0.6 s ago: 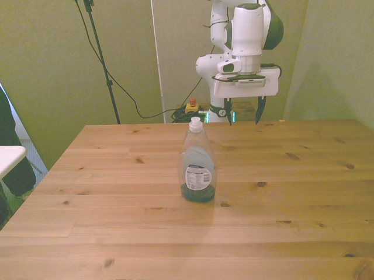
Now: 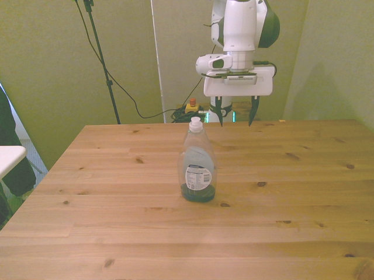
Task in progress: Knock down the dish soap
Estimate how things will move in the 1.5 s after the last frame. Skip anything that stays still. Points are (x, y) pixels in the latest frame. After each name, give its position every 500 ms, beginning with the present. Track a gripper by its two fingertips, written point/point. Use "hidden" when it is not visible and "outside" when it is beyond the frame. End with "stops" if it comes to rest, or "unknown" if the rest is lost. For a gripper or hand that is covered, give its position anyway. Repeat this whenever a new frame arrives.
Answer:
robot gripper: (222, 127)/(250, 126) (209, 132)/(228, 133) (198, 145)/(208, 146) (196, 157)/(200, 157)

